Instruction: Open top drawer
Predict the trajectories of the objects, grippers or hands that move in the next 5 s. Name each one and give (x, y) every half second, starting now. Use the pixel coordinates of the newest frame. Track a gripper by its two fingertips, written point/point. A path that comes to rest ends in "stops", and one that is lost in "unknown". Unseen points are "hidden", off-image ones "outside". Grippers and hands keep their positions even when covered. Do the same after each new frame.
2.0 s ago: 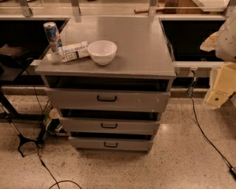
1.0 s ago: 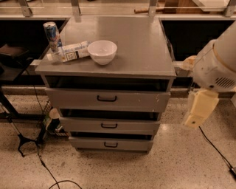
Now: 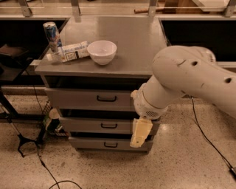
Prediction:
robot gripper with yellow fingers: (135, 146)/(132, 95) (120, 142)/(120, 96) (109, 136)/(110, 95) (102, 131)/(104, 92) (100, 125)/(103, 89) (100, 120)/(103, 86) (101, 118)/(103, 84) (103, 120)/(104, 86) (106, 123)/(106, 89) (111, 127)/(109, 91) (118, 132)/(114, 95)

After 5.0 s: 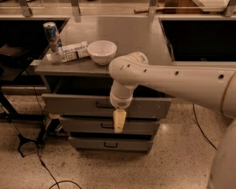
grey top drawer with black handle: (108, 85) (107, 87) (107, 89) (107, 89) (107, 89) (107, 89) (107, 89) (107, 92) (107, 95) (106, 98) (106, 99)
robot gripper with yellow fingers: (118, 132)/(114, 95) (124, 138)/(120, 98) (125, 136)/(123, 95) (118, 131)/(119, 92) (112, 129)/(114, 91) (114, 134)/(115, 96) (115, 138)/(116, 101) (123, 143)/(121, 104) (130, 150)/(125, 108) (135, 156)/(128, 113) (138, 159)/(130, 115)

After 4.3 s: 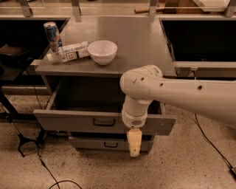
grey top drawer with black handle: (106, 97) (106, 99) (106, 101) (105, 102) stops
robot gripper with yellow fingers: (135, 155)/(128, 112) (137, 158)/(130, 114) (140, 160)/(131, 116) (144, 162)/(135, 117) (152, 164)/(142, 116) (145, 157)/(140, 109) (132, 151)/(132, 108) (129, 153)/(129, 111) (129, 155)/(128, 114) (134, 159)/(131, 118) (140, 164)/(135, 121)

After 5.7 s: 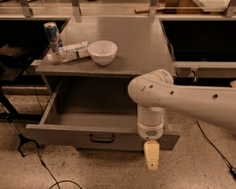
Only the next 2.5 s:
grey top drawer with black handle: (105, 108) (105, 112) (104, 115) stops
robot gripper with yellow fingers: (153, 169)/(142, 126) (158, 177)/(145, 133) (164, 183)/(149, 136) (168, 184)/(153, 135) (170, 179)/(158, 126) (167, 170)/(161, 118)

